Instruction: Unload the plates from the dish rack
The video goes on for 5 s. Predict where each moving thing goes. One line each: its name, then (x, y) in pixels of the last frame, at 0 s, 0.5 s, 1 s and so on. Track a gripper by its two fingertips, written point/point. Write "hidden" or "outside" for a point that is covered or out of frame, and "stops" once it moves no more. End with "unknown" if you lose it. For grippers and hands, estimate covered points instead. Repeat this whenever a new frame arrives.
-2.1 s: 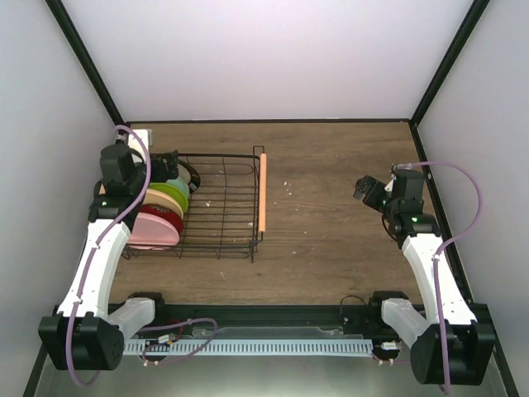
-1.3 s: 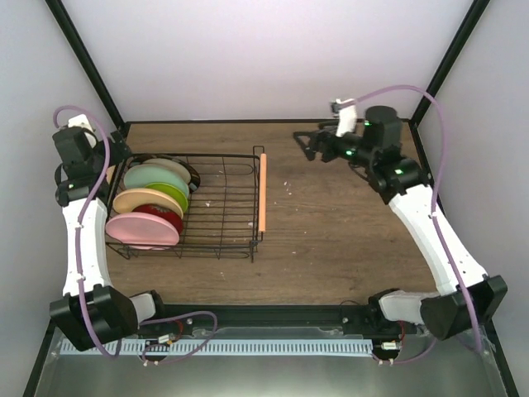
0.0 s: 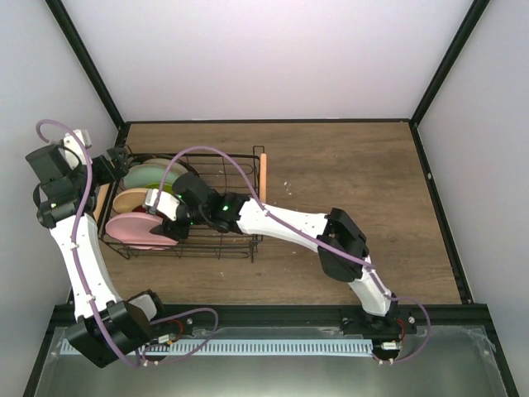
pink plate: (143, 231) (144, 229) (145, 226) (149, 226) (153, 217) (158, 204) (230, 171) (315, 137) (359, 138) (365, 160) (365, 161)
robot's left gripper: (94, 161)/(125, 151) (96, 162)/(127, 153) (98, 163)/(128, 154) (100, 163)/(129, 153) (100, 159)/(129, 149) (100, 153)/(128, 144) (87, 129)/(116, 119) (90, 131)/(118, 121) (94, 136)/(122, 126) (94, 137)/(122, 127) (95, 141)/(123, 131)
robot's right gripper: (151, 233)/(156, 213) (150, 230)/(155, 212) (155, 211)/(157, 207) (159, 207)/(161, 204) (164, 193)/(165, 191) (171, 180)/(171, 178) (189, 121)/(191, 119) (352, 71)/(354, 71) (398, 153)/(399, 154) (387, 170)/(390, 172) (390, 143)/(407, 158)

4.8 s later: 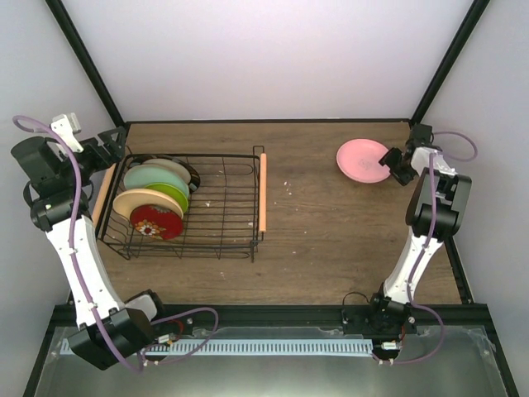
robot's left gripper: (95, 139)/(123, 130) (96, 142)/(123, 130) (96, 148)/(122, 134) (95, 150)/(121, 135) (96, 150)/(122, 135) (97, 149)/(123, 136) (98, 150)/(123, 136) stops
robot's right gripper: (383, 164)/(397, 178) (309, 72)/(329, 70) (190, 206)/(194, 193) (159, 223)/(161, 212) (154, 225)/(158, 209) (155, 219)/(161, 201) (156, 221)/(163, 203) (158, 224)/(164, 207) (158, 223)/(164, 207) (160, 219)/(164, 208) (160, 212)/(161, 211)

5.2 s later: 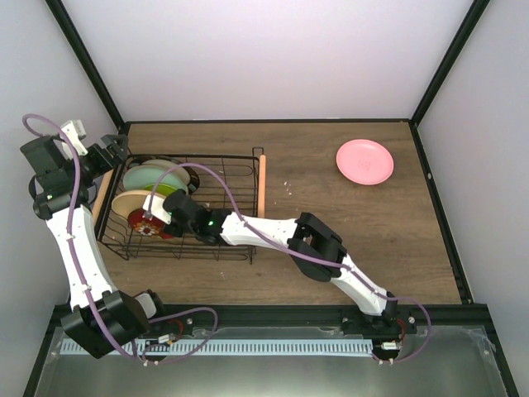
red floral plate: (154, 223) (157, 223) (163, 223) (166, 224) (171, 225) (181, 209) (274, 114) (294, 128) (289, 157) (288, 166) (288, 166)
robot's right gripper: (160, 212)/(161, 211) (163, 212)/(163, 211) (168, 211)/(168, 210) (172, 211)/(172, 209) (179, 210)/(179, 208) (194, 193)/(195, 192) (293, 108)/(294, 107) (328, 150)/(329, 150) (307, 163)/(308, 163) (303, 163)/(309, 167) (303, 142)/(318, 147)

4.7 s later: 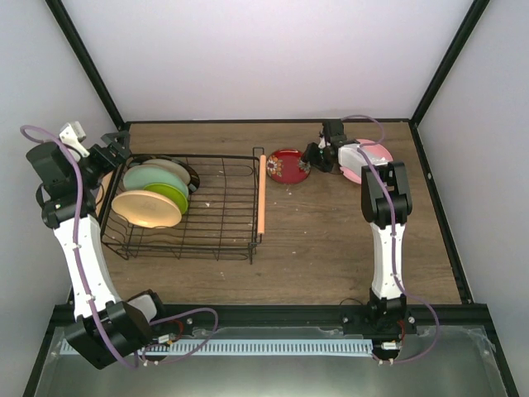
light orange plate: (146, 208) (146, 208) (146, 208) (146, 208) (146, 208) (148, 207) (148, 210) (162, 202) (206, 143) (325, 130) (362, 143)
robot's left gripper: (107, 149)/(128, 133) (104, 151)/(125, 134) (96, 153)/(117, 133) (97, 156)/(118, 135) (98, 157)/(118, 136) (99, 156)/(119, 136) (100, 158)/(120, 137) (101, 155)/(120, 134) (95, 139)/(112, 118) stops
robot's right gripper: (301, 159)/(312, 164) (263, 110)/(281, 107) (166, 191)/(175, 176) (155, 190)/(164, 174) (151, 205)/(159, 187) (156, 204)/(159, 197) (163, 196)/(165, 191) (171, 176)/(172, 174) (231, 126)/(232, 124) (369, 100)/(370, 100) (393, 155)/(394, 156)

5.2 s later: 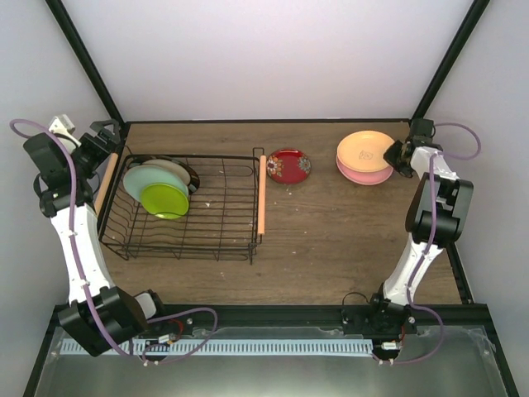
robot's left gripper: (97, 142)/(115, 121) (97, 143)/(116, 122) (100, 146)/(118, 126) (100, 146)/(118, 126) (100, 146)/(118, 126) (101, 146)/(119, 126) (102, 146)/(120, 126) (103, 146)/(121, 126) stops
robot's right gripper: (391, 160)/(392, 161) (384, 159)/(393, 168) (383, 132)/(395, 142) (190, 146)/(201, 133) (169, 196)/(174, 181) (161, 198)/(167, 183) (162, 196)/(169, 181) (164, 198)/(172, 183) (165, 197)/(171, 186) (169, 194)/(171, 189) (174, 193)/(174, 192)

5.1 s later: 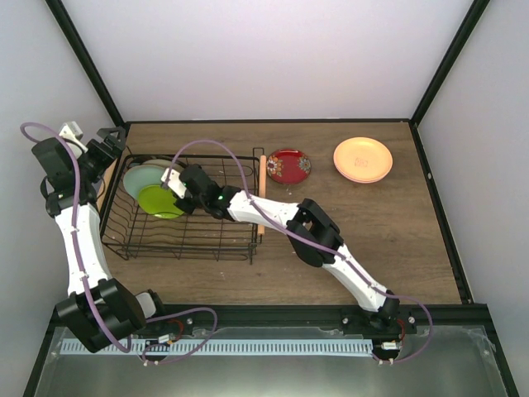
lime green plate: (161, 202) (169, 199) (168, 197) (174, 169) (279, 102) (287, 141) (285, 157) (288, 161) (291, 165) stops
robot's right gripper: (174, 193)/(174, 192) (179, 189)/(179, 188) (180, 183)/(181, 181) (196, 151)/(197, 150) (320, 96)/(321, 96) (306, 142)/(307, 142) (302, 157)/(303, 157) (303, 165)/(307, 167) (302, 155)/(317, 160) (253, 102)/(270, 98) (158, 187)/(167, 172)

